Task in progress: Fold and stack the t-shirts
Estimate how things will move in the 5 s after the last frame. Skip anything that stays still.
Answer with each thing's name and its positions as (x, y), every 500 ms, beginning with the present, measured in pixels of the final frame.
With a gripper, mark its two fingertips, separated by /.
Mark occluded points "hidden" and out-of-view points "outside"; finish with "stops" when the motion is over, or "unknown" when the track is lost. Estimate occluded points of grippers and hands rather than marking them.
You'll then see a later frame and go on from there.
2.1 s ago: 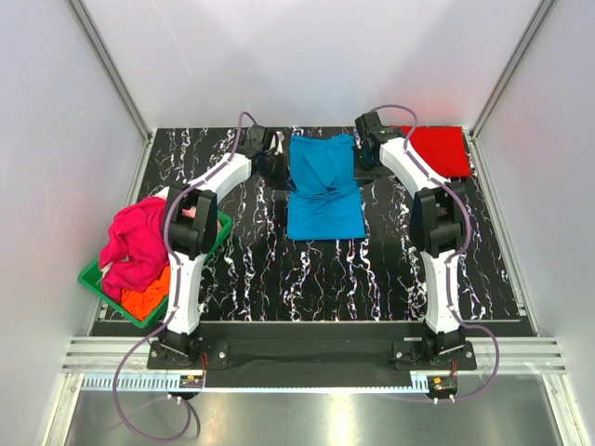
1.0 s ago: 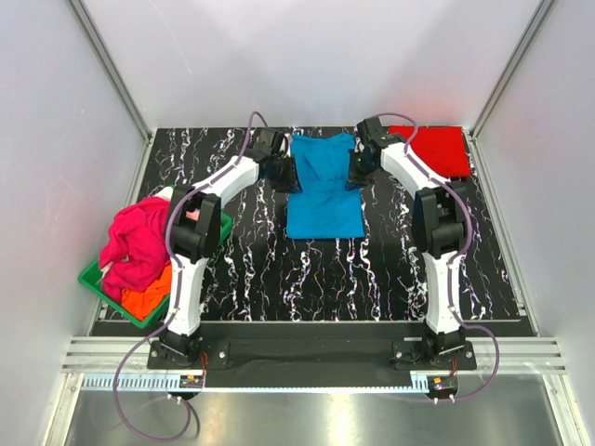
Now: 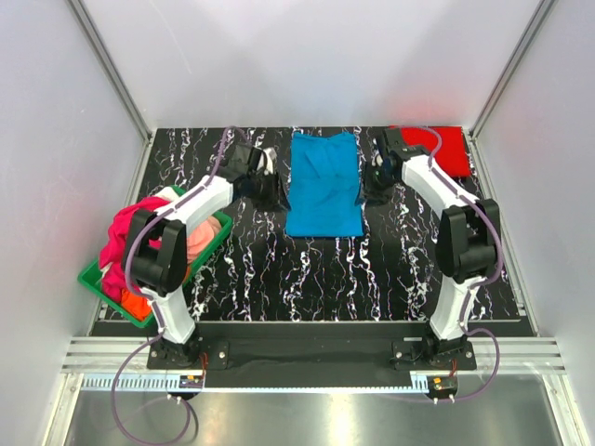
blue t-shirt: (324, 187) (324, 187) (324, 187) (325, 187) (327, 188) (327, 192) (328, 210) (332, 230) (332, 221) (332, 212) (331, 204)
robot's left gripper: (282, 211)/(290, 209) (283, 237)/(292, 235) (287, 237)/(290, 236) (285, 237)/(285, 237) (286, 235)/(293, 235) (295, 237)/(295, 237) (296, 263)/(296, 263) (295, 276)/(295, 276) (293, 229)/(293, 229) (290, 179)/(293, 178) (279, 169)/(286, 166)
robot's right gripper: (356, 204)/(365, 206) (353, 229)/(363, 231) (358, 235)/(364, 236) (363, 236)/(363, 236) (364, 237)/(364, 237) (364, 238)/(364, 238) (372, 255)/(372, 255) (381, 260)/(381, 260) (377, 221)/(377, 221) (361, 173)/(361, 173) (357, 170)/(366, 175)

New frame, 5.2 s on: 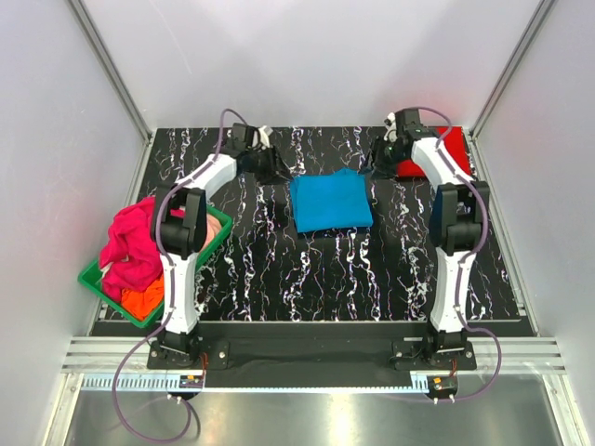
blue t-shirt: (331, 201) (331, 201) (328, 200) (322, 199) (318, 198) (315, 197) (313, 195) (314, 199) (319, 215) stops
robot's left gripper: (285, 182)/(293, 179) (296, 192)/(304, 190) (301, 181)/(301, 181) (297, 168)/(297, 168) (281, 176)/(281, 176) (270, 172)/(278, 169) (274, 218)/(285, 215) (282, 223)/(282, 223) (281, 240)/(284, 239) (278, 204)/(286, 203) (290, 204)/(297, 203)
robot's right gripper: (360, 175)/(370, 179) (362, 208)/(374, 212) (365, 217)/(371, 219) (363, 216)/(367, 218) (356, 210)/(365, 214) (346, 204)/(356, 209) (344, 208)/(354, 212) (348, 222)/(348, 222) (351, 240)/(354, 241) (353, 225)/(356, 226) (329, 230)/(329, 230)

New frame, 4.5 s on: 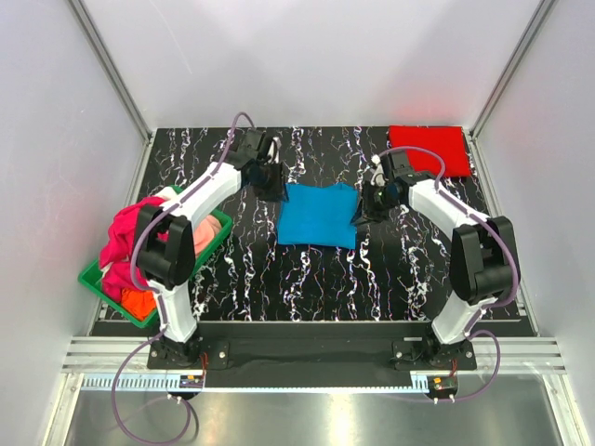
blue t-shirt: (318, 216) (317, 216) (317, 216) (317, 216) (317, 216) (317, 216) (317, 216) (317, 216) (316, 216) (327, 207) (355, 189)
robot's left gripper: (280, 201)/(288, 200) (289, 201)/(296, 200) (283, 192)/(291, 191) (290, 223)/(299, 223) (283, 228)/(293, 228) (277, 221)/(293, 227) (272, 222)/(293, 233) stops
robot's right gripper: (352, 224)/(354, 224) (328, 230)/(328, 230) (335, 200)/(335, 200) (343, 197)/(343, 197) (345, 181)/(355, 186) (349, 191)/(367, 194) (347, 197)/(365, 199) (345, 195)/(358, 196) (345, 201)/(347, 201) (353, 180)/(353, 180) (375, 167)/(375, 167)

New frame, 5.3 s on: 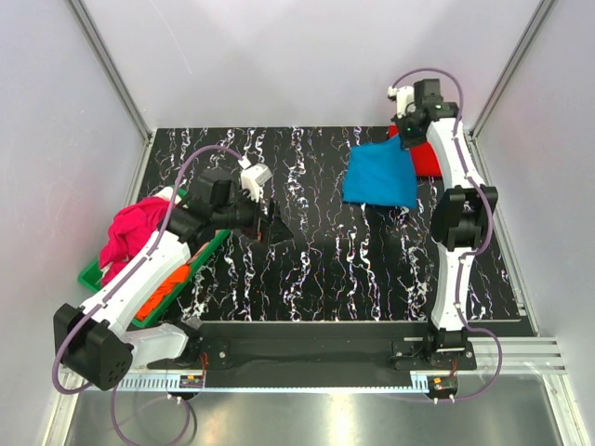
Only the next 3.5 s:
blue t-shirt: (381, 174) (412, 156) (417, 152) (425, 151) (427, 150) stops
robot's left gripper: (273, 223)/(293, 235) (274, 225)/(294, 236) (274, 227)/(295, 238) (274, 229)/(295, 239) (275, 231)/(296, 240) (275, 232)/(296, 241) (274, 233)/(296, 241) (265, 210)/(288, 221)
robot's right gripper: (404, 148)/(404, 148) (433, 126)/(433, 126) (443, 122)/(443, 122) (451, 119)/(451, 119) (451, 118)/(451, 118) (455, 110)/(455, 110) (446, 118)/(470, 109) (438, 81)/(468, 91)

